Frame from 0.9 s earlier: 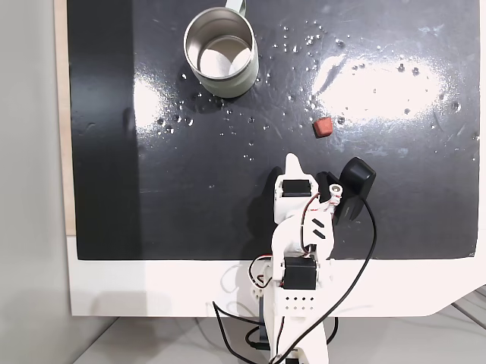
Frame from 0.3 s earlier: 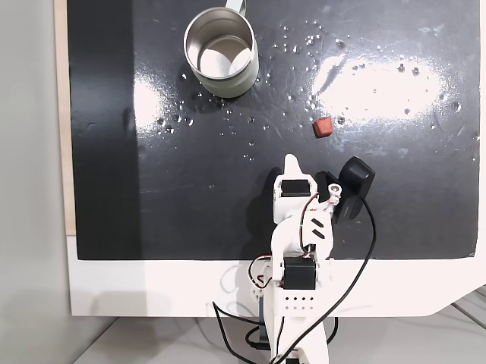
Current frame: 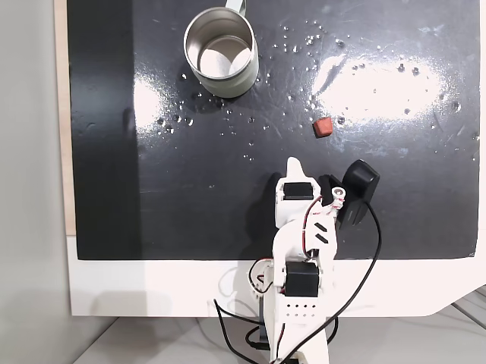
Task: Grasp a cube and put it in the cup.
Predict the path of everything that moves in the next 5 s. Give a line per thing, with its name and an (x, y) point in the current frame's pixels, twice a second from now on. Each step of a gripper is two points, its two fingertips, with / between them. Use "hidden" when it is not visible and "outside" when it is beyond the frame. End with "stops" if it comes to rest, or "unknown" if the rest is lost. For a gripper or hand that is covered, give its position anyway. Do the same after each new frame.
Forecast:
gripper: (297, 159)/(297, 159) (301, 148)/(301, 148) (324, 134)/(324, 134) (329, 125)/(329, 125) (333, 123)/(333, 123) (332, 130)/(329, 112) (332, 134)/(326, 108) (332, 131)/(326, 106) (330, 133)/(325, 113) (330, 133)/(328, 123) (331, 125)/(329, 113)

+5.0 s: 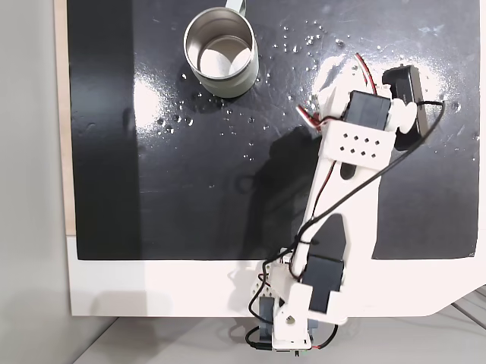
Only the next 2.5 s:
gripper: (331, 125)/(329, 113) (325, 103)/(322, 89) (305, 79)/(302, 65) (249, 43)/(246, 28) (218, 56)/(213, 43) (219, 55)/(207, 20)

